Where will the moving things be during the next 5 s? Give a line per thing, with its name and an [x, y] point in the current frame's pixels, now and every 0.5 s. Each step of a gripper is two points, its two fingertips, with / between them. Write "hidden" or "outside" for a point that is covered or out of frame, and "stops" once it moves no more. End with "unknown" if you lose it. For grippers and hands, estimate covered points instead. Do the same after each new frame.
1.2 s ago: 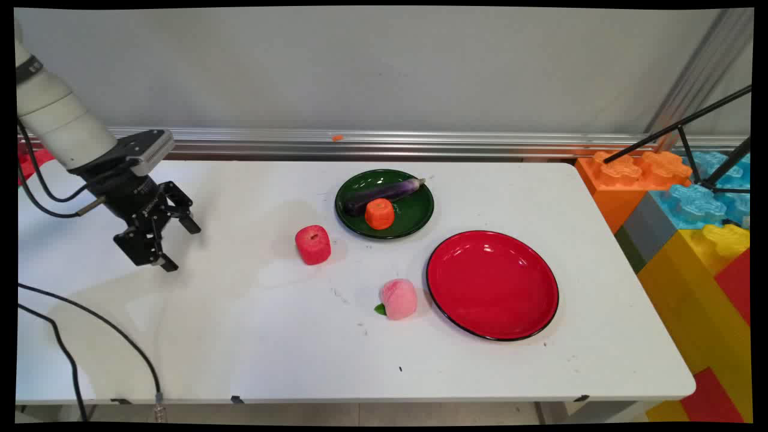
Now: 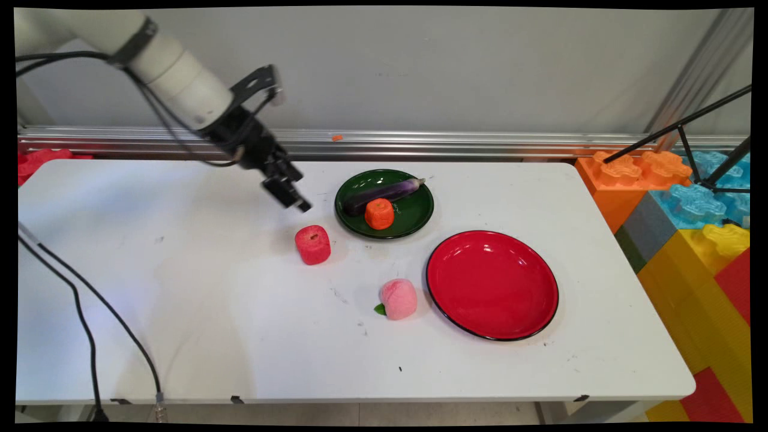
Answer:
purple eggplant: [382, 196] [382, 196] [382, 196] [382, 196] [382, 196] [382, 196] [381, 195] [382, 185] [384, 175] [385, 167] [371, 189]
black robot gripper: [306, 209]/[299, 178] [350, 188]/[344, 180] [379, 191]/[370, 179] [395, 197]/[381, 181] [397, 200]/[383, 182] [398, 200]/[384, 183] [392, 197]/[385, 186] [393, 188]/[387, 177] [395, 177]/[389, 167] [396, 169]/[389, 158] [378, 195]/[374, 182]

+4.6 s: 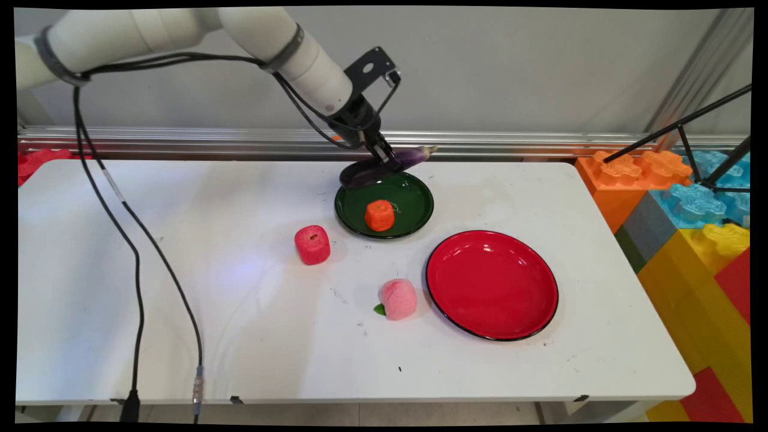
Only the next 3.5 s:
purple eggplant: [384, 167] [366, 197] [336, 247] [315, 281] [304, 296] [294, 310] stops
black robot gripper: [395, 169]/[389, 158] [373, 203]/[370, 189] [336, 253]/[336, 239] [311, 289]/[315, 272] [299, 305]/[304, 288] [288, 321]/[294, 304] stops

